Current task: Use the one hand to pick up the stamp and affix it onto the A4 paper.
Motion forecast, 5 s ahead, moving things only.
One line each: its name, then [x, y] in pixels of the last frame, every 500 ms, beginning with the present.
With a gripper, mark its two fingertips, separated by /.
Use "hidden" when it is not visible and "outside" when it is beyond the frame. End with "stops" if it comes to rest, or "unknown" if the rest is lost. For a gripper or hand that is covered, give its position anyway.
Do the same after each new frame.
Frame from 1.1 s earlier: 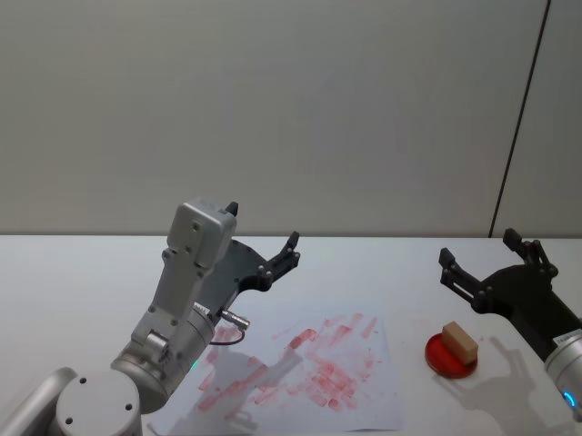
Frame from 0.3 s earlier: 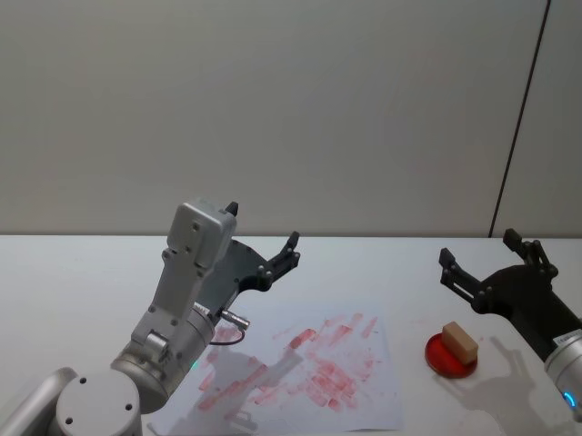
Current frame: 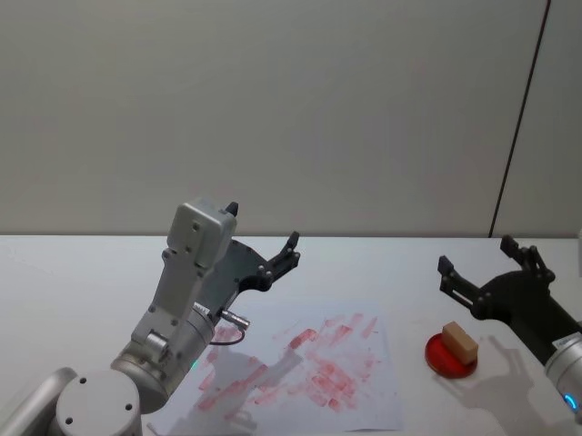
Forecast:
wooden stamp block: [460, 342] [460, 342] [460, 342] [460, 342] [460, 342] [461, 338] [444, 321] [408, 313] [383, 321] [367, 333] [365, 340]
robot's right gripper: [444, 261]/[503, 240] [436, 296]/[489, 271] [432, 325]/[481, 298] [436, 348]/[484, 321] [442, 347]/[475, 330] [455, 332]/[467, 326] [445, 314]/[455, 308] [400, 305]/[411, 298] [373, 315]/[383, 308] [361, 327]/[371, 321] [357, 335]/[367, 328]

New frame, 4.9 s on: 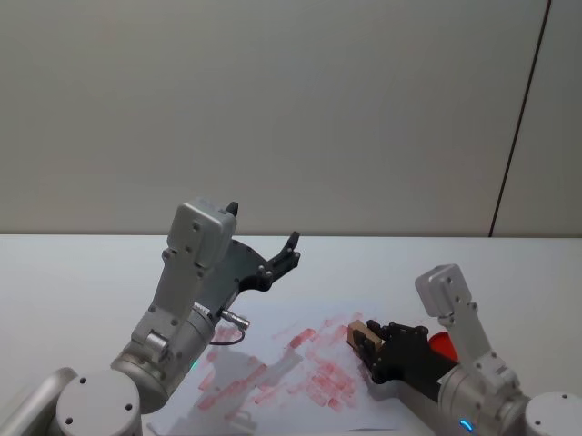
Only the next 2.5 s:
wooden stamp block: [365, 340] [365, 341] [380, 319] [399, 291] [432, 298] [451, 324]
robot's right gripper: [357, 334]/[367, 327] [357, 338]/[367, 331] [361, 329]/[371, 323] [392, 281]/[403, 275] [428, 291]/[439, 286] [446, 318]/[457, 313]

